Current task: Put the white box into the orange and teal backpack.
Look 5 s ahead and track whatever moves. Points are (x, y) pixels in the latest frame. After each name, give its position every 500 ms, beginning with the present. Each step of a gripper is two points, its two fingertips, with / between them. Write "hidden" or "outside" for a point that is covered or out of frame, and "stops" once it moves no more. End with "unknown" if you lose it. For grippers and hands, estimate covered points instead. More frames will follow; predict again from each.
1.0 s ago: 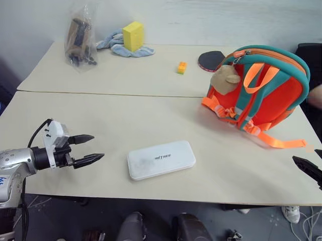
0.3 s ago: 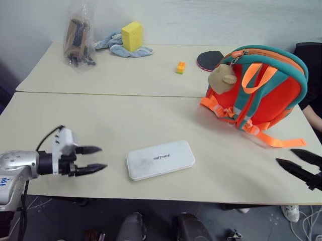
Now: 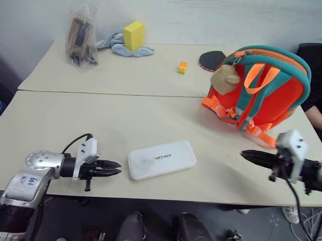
white box: (162, 160) (166, 158) (171, 143) (171, 145) (173, 146) (174, 143) (172, 142) (171, 136) (168, 116) (155, 100) (151, 91)
orange and teal backpack: (260, 88) (260, 88) (260, 88) (260, 88) (264, 90) (271, 92) (270, 92) (266, 90) (265, 90) (262, 88) (259, 91)
tan plush zipper charm: (225, 79) (225, 79) (225, 79) (225, 79) (229, 81) (236, 83) (235, 82) (231, 81) (229, 81) (226, 78) (222, 79)
left gripper: (121, 166)/(122, 171) (135, 165)/(134, 168) (142, 146)/(141, 150) (128, 136)/(134, 143) (138, 136)/(142, 138) (156, 140)/(161, 138) (160, 141)/(165, 139) (158, 138)/(162, 136) (154, 122)/(157, 119) (144, 111)/(147, 108) (140, 103)/(143, 100)
right gripper: (241, 154)/(242, 152) (205, 153)/(207, 151) (201, 158)/(203, 156) (204, 155)/(206, 154) (204, 153)/(206, 151) (204, 152)/(206, 150) (203, 152)/(204, 150) (207, 152)/(210, 149) (233, 141)/(242, 135) (246, 104)/(263, 100) (228, 96)/(238, 94)

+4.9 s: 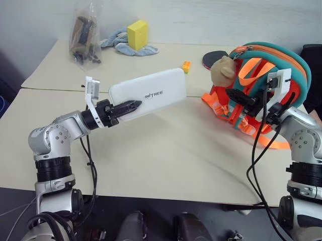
white box: (148, 94) (161, 79) (170, 85) (184, 90) (200, 108) hidden hidden hidden hidden hidden hidden
orange and teal backpack: (261, 86) (250, 110) (254, 128) (258, 130) (258, 133) (250, 133) (244, 132) (246, 130) (246, 131) (245, 136) (251, 134)
tan plush zipper charm: (223, 72) (214, 107) (217, 129) (219, 129) (212, 133) (199, 127) (194, 115) (206, 120) (205, 117) (177, 114) (179, 137)
left gripper: (139, 105)/(142, 102) (144, 93)/(147, 91) (149, 92)/(153, 94) (162, 95)/(166, 99) (185, 107)/(186, 115) (220, 126)/(217, 137) (185, 97)/(184, 121) (196, 103)/(195, 131) (199, 109)/(199, 124) (169, 108)/(167, 116) (173, 130)/(173, 138)
right gripper: (225, 91)/(236, 89) (237, 118)/(245, 114) (257, 139)/(263, 133) (258, 144)/(263, 137) (250, 148)/(256, 142) (230, 146)/(236, 140) (225, 149)/(231, 143) (225, 146)/(231, 140) (226, 147)/(232, 141) (233, 155)/(239, 149) (244, 152)/(250, 146)

